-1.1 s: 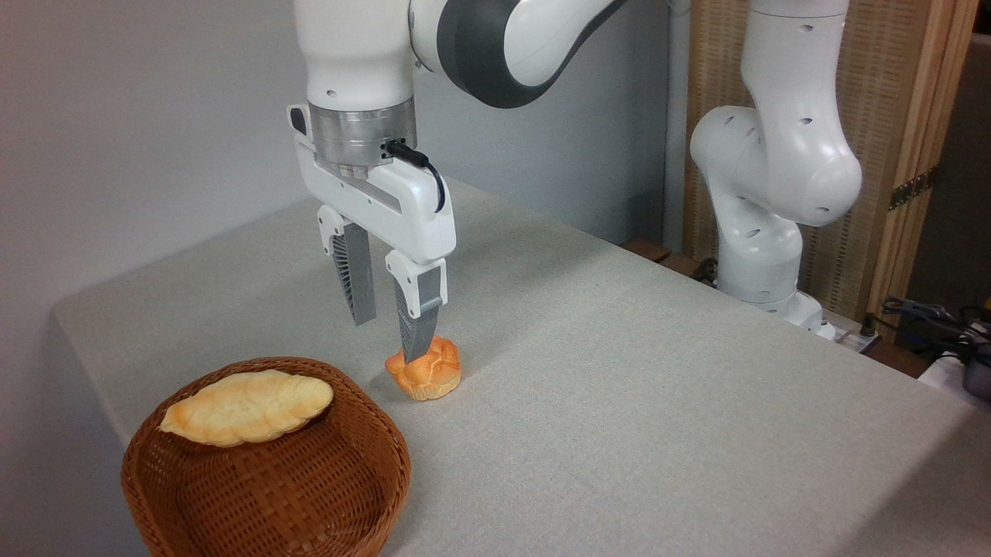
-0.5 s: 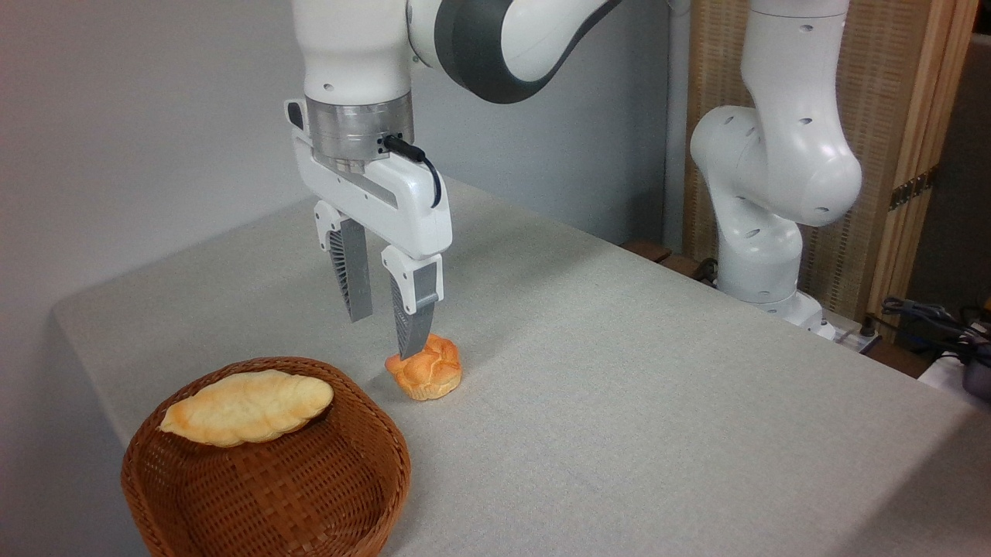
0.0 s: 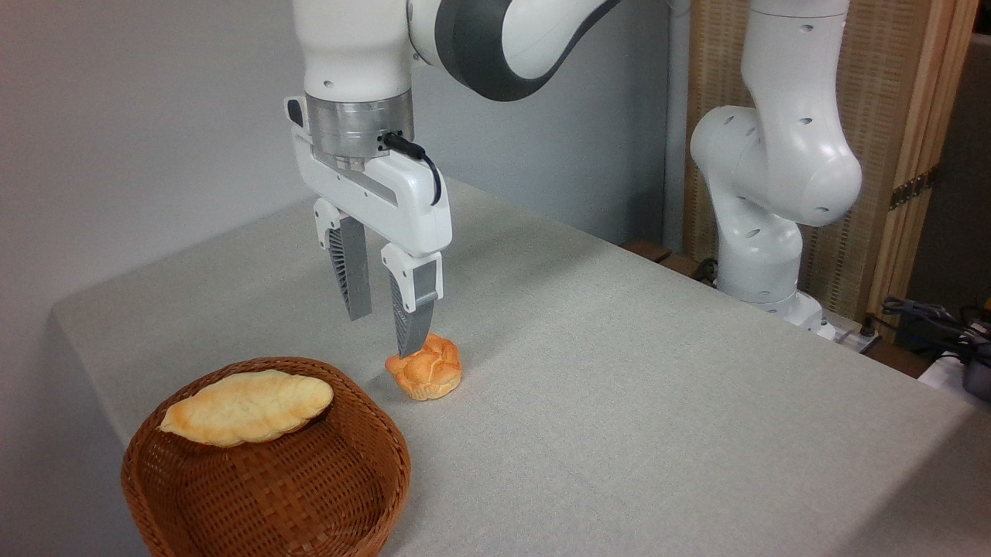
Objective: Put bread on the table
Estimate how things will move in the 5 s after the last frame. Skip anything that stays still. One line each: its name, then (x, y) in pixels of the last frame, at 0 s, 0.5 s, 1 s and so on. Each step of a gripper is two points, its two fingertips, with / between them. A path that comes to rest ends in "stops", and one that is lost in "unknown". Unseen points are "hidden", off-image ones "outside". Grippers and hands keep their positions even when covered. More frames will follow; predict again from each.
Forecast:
long pale bread loaf: (248, 407) (248, 407) (248, 407) (248, 407) (248, 407) (248, 407) (248, 407) (246, 416) (247, 421) (238, 414) (311, 355)
robot gripper: (359, 317)/(410, 354) (359, 317)/(410, 354) (359, 317)/(410, 354) (352, 320)/(403, 358) (319, 335)/(366, 376) (285, 350)/(328, 395) (262, 372)/(299, 416) (263, 398)/(298, 447) (270, 414)/(295, 447) (261, 399)/(282, 426) (332, 333)/(357, 356)

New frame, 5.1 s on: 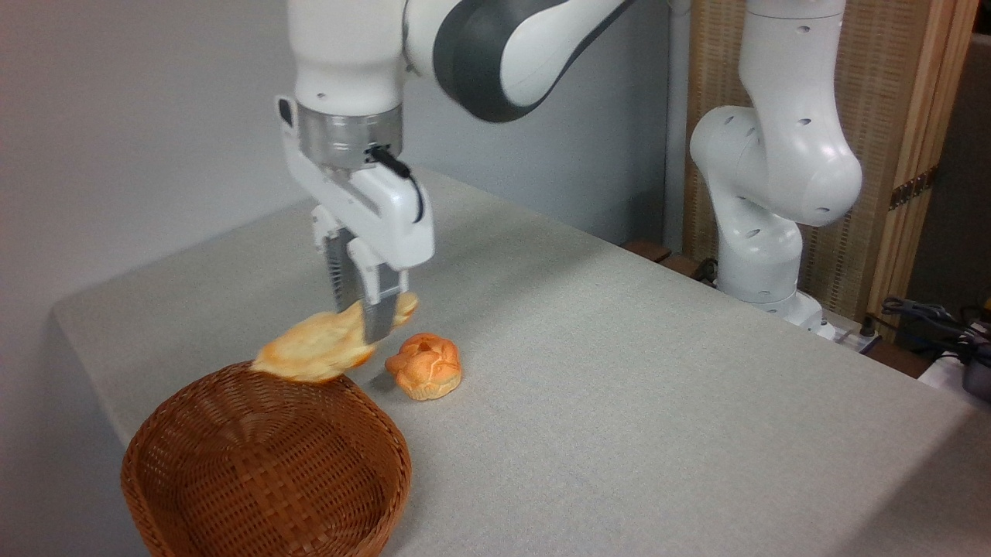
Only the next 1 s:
long pale bread loaf: (330, 340) (435, 340) (465, 376)
robot gripper: (350, 317)/(376, 340) (444, 316)/(480, 336) (405, 290)/(453, 327)

